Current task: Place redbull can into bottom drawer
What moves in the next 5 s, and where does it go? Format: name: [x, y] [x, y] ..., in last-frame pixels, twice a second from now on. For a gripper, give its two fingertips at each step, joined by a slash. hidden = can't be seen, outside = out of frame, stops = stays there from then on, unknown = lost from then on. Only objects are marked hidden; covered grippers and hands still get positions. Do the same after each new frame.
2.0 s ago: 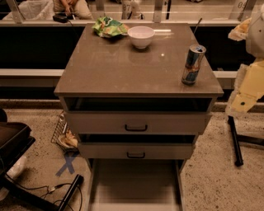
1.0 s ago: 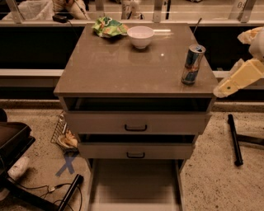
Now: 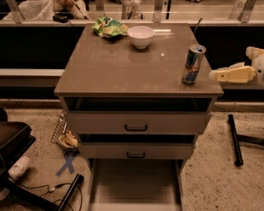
redbull can: [193, 65] [193, 65] [193, 65] [193, 65] [192, 64] [187, 61] [186, 61] [187, 58] [209, 72] [232, 94] [238, 111]
robot gripper: [211, 75]/[248, 51] [204, 80]/[236, 56] [195, 86]/[222, 62] [186, 84]/[205, 63] [178, 75]/[189, 62] [175, 69]/[180, 60] [174, 68]/[179, 61] [174, 66]/[178, 59] [192, 83]/[197, 73] [213, 108]/[216, 95] [220, 125]/[223, 112]

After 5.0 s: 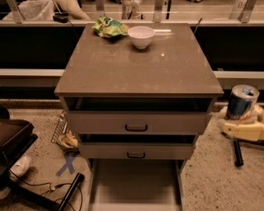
redbull can: [238, 111] [206, 144] [178, 173] [168, 174] [158, 175] [149, 171] [144, 171] [134, 180] [125, 188] [122, 190] [119, 193]
robot gripper: [220, 125]/[223, 112] [190, 156]/[193, 144] [165, 184]/[167, 171] [156, 184]/[158, 173] [148, 185]/[149, 174] [139, 180]/[141, 170] [136, 179]/[137, 170] [127, 188]/[128, 178] [118, 196]/[119, 187] [116, 199]/[116, 189] [113, 201]/[114, 190]

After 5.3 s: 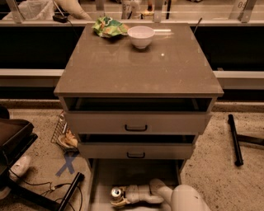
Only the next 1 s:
robot gripper: [111, 203]/[112, 192] [115, 207]/[113, 186] [119, 209]/[114, 180]

